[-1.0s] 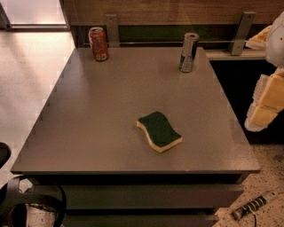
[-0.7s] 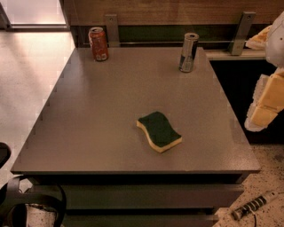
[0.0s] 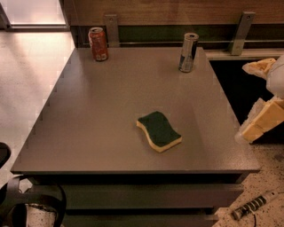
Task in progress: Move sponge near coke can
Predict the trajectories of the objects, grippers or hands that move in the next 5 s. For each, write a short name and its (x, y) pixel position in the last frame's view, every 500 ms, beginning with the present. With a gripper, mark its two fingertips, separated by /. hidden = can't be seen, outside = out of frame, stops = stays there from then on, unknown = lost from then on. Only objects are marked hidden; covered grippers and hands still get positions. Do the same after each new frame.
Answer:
green and yellow sponge: (159, 132) (159, 132) (159, 132) (159, 132) (159, 132) (159, 132) (159, 132) (159, 131) (159, 124) stops
white gripper with yellow fingers: (238, 139)/(243, 67) (217, 147)/(225, 82) (192, 152)/(201, 89) (174, 153)/(189, 92) (162, 154)/(183, 95) (157, 155)/(181, 100) (157, 157)/(182, 107) (155, 154)/(176, 110) (154, 142)/(166, 115) (155, 140)/(165, 116) (155, 140)/(165, 116)

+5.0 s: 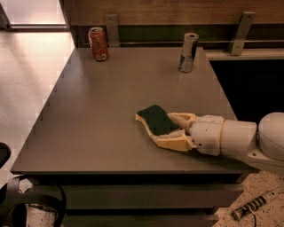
green and yellow sponge: (158, 122) (158, 122) (158, 119) (158, 109) (156, 84) (155, 60) (150, 50) (144, 50) (138, 51) (132, 51) (129, 51)
white gripper with yellow fingers: (155, 140)/(165, 116) (155, 140)/(165, 116) (156, 137)/(166, 113) (156, 125)/(166, 102) (152, 98)/(164, 79) (149, 72)/(163, 56) (144, 60)/(159, 47) (138, 59)/(152, 47) (133, 59)/(145, 47) (127, 59)/(139, 47) (125, 59)/(136, 48)

